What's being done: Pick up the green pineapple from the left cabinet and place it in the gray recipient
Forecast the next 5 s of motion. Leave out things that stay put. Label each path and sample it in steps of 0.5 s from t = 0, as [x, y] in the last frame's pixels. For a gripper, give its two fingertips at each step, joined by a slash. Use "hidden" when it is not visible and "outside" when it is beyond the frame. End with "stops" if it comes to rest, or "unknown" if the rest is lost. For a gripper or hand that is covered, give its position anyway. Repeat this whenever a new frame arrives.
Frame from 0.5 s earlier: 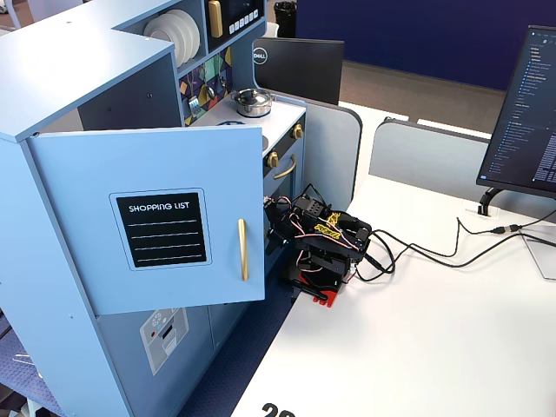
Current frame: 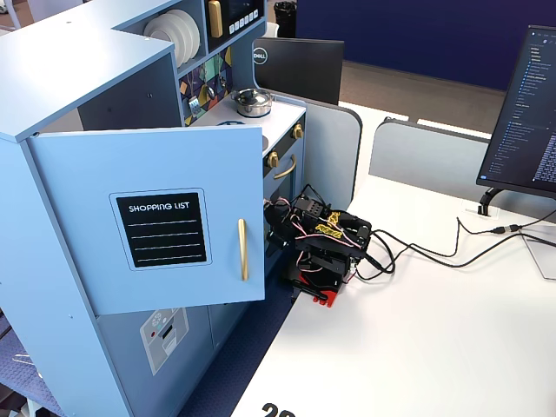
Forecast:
black robot gripper: [267, 256]/[260, 249] [246, 242]/[243, 231] [225, 227]/[226, 213] [204, 213]/[208, 195] [193, 208]/[195, 198] [216, 184]/[220, 175] [234, 131]/[239, 123] [224, 150]/[232, 139] [215, 169]/[226, 156] [236, 201]/[243, 189] [257, 244]/[256, 238]

